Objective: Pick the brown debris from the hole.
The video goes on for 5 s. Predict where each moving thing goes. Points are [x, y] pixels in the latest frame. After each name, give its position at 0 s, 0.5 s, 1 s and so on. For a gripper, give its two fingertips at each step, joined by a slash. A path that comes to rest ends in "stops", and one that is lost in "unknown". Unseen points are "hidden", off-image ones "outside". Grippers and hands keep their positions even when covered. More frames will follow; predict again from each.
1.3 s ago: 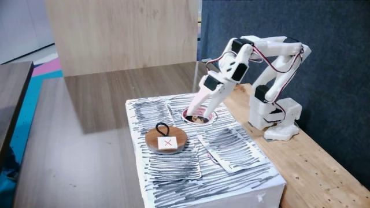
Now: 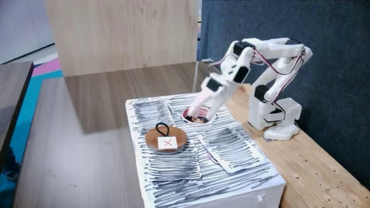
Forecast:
brown crumpled debris: [198, 120] [198, 120] [198, 120] [198, 120] [198, 120] [198, 120] [197, 120] [196, 120] [192, 113] [187, 96] [199, 86]
gripper: [204, 118]/[192, 116] [188, 80]/[176, 70] [197, 110]/[183, 105] [199, 117]/[184, 114] [198, 120]/[187, 117] [201, 126]/[191, 124] [197, 129]/[188, 126] [199, 124]/[190, 121] [198, 123]/[197, 123] [180, 97]/[179, 96] [199, 96]/[199, 96]

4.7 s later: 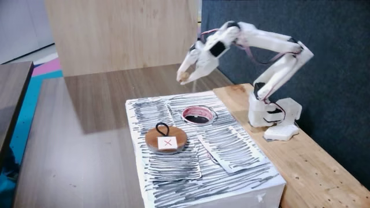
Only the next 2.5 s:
brown crumpled debris: [184, 76] [209, 92] [209, 91] [192, 167] [188, 175] [188, 175]
gripper: [179, 80]/[178, 80] [205, 101]/[205, 100] [205, 101]/[203, 99] [208, 111]/[194, 106] stops

